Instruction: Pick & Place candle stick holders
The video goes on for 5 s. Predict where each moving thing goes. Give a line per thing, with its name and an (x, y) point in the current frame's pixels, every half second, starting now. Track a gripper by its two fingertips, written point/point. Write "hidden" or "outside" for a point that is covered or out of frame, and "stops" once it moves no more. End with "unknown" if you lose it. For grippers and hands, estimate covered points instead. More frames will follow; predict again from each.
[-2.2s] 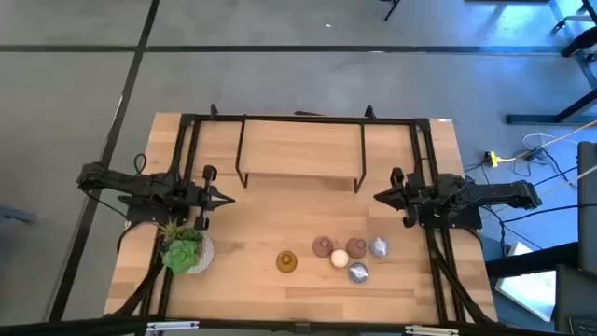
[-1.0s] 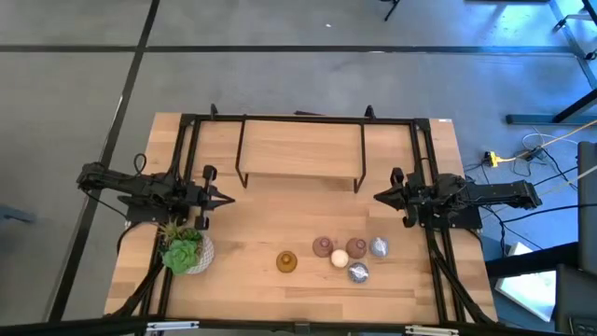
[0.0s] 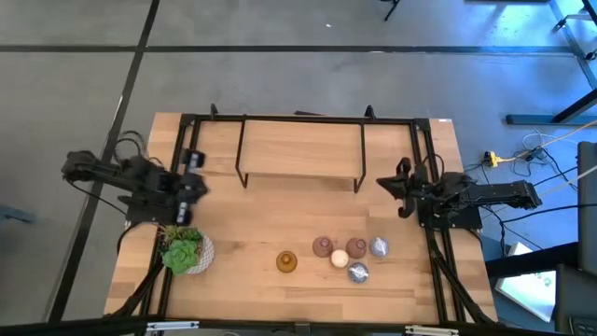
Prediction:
robot's left gripper: (214, 191)/(214, 191) (275, 224)/(275, 224) (273, 288)/(273, 288) (287, 270)/(287, 270) (294, 244)/(294, 244) (297, 228)/(297, 228) (300, 235)/(300, 235) stops
robot's right gripper: (377, 179)/(377, 179) (378, 179)/(378, 179) (380, 178)/(380, 178) (381, 178)/(381, 178) (380, 196)/(380, 196) (383, 217)/(377, 208) (396, 256)/(384, 244) (390, 267)/(380, 251) (384, 255)/(376, 239) (388, 263)/(379, 248) (381, 259)/(374, 236)

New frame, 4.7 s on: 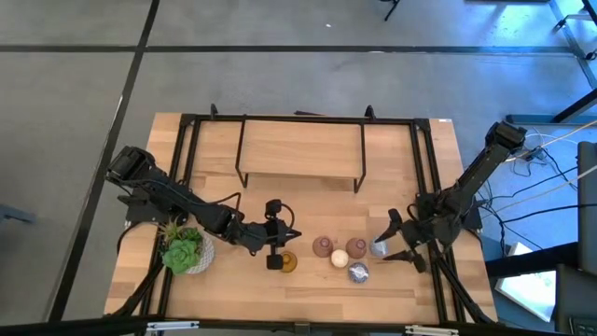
silver glass candle holder: (379, 247) (379, 247) (379, 246) (379, 246) (378, 247) (379, 251) (378, 248) (376, 242) (374, 237) stops
robot's right gripper: (382, 259)/(375, 242) (383, 256)/(376, 233) (383, 255)/(377, 231) (384, 257)/(378, 234) (378, 258)/(372, 236) (377, 264)/(371, 243) (378, 265)/(372, 244) (379, 263)/(372, 240) (372, 246)/(370, 223) (368, 247)/(367, 225) (364, 246)/(364, 224)

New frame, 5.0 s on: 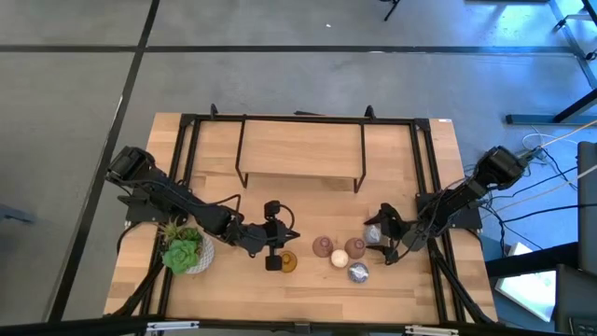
silver glass candle holder: (372, 234) (372, 234) (373, 234) (374, 233) (370, 235) (360, 210) (350, 186) (337, 163) (326, 149) (325, 146) (324, 145)
robot's left gripper: (300, 235)/(300, 235) (300, 235)/(300, 235) (300, 236)/(300, 236) (299, 236)/(299, 237) (299, 236)/(299, 236) (299, 236)/(299, 237) (298, 240)/(298, 240) (297, 244)/(297, 244) (297, 244)/(297, 244) (293, 249)/(293, 249) (294, 248)/(294, 248)
robot's right gripper: (364, 246)/(364, 224) (363, 245)/(363, 223) (363, 243)/(364, 224) (361, 242)/(362, 226) (359, 244)/(360, 228) (359, 240)/(360, 223) (339, 208)/(342, 189) (321, 162)/(325, 144) (303, 163)/(306, 146) (310, 147)/(317, 133) (309, 152)/(316, 138)

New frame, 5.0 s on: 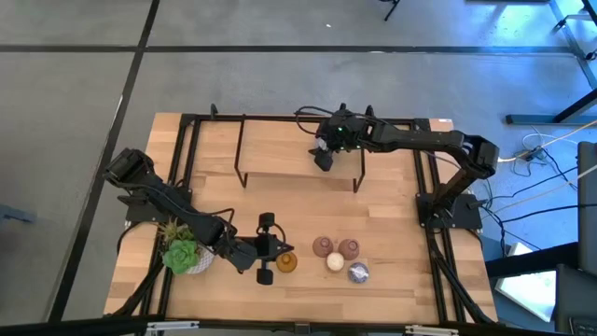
robot's right gripper: (309, 152)/(316, 138) (308, 156)/(314, 142) (306, 161)/(312, 144) (301, 157)/(307, 134) (337, 220)/(324, 193) (349, 251)/(340, 224) (356, 253)/(353, 227) (366, 250)/(367, 225) (365, 247)/(367, 224) (358, 247)/(361, 226) (353, 258)/(354, 235)

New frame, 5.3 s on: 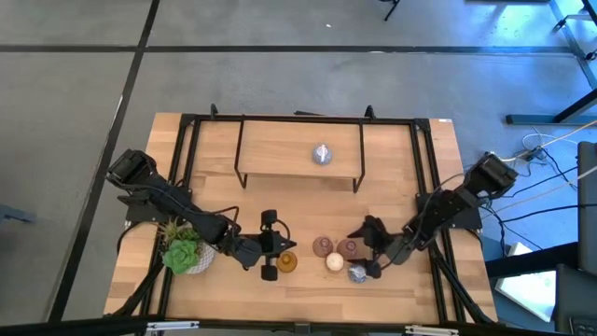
pink glass candle holder: (347, 249) (348, 245) (349, 239) (349, 237) (350, 232) (349, 227) (350, 214) (356, 191) (360, 167) (360, 144) (354, 144)
robot's right gripper: (347, 260)/(347, 237) (341, 251)/(342, 231) (338, 242)/(340, 230) (337, 239)/(339, 228) (335, 233)/(335, 224) (333, 228)/(334, 219) (329, 221)/(331, 211) (337, 201)/(339, 191) (341, 159)/(344, 151) (341, 143)/(345, 135) (336, 142)/(340, 135)

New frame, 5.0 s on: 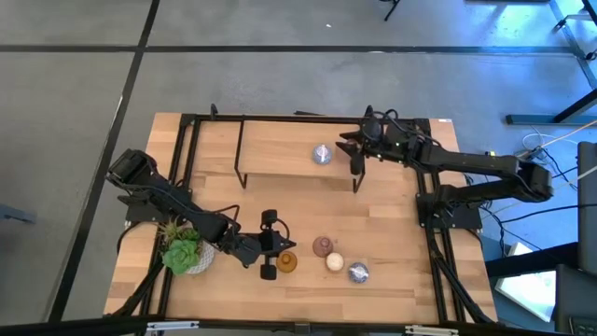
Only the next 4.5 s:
pink glass candle holder: (354, 144) (357, 136) (349, 132) stops
robot's right gripper: (336, 142)/(340, 135) (339, 132)/(344, 125) (330, 124)/(335, 118) (333, 119)/(339, 113) (331, 121)/(339, 113) (330, 117)/(339, 106) (337, 151)/(337, 134) (372, 256)/(358, 240) (369, 261)/(360, 242) (355, 237)/(353, 219)

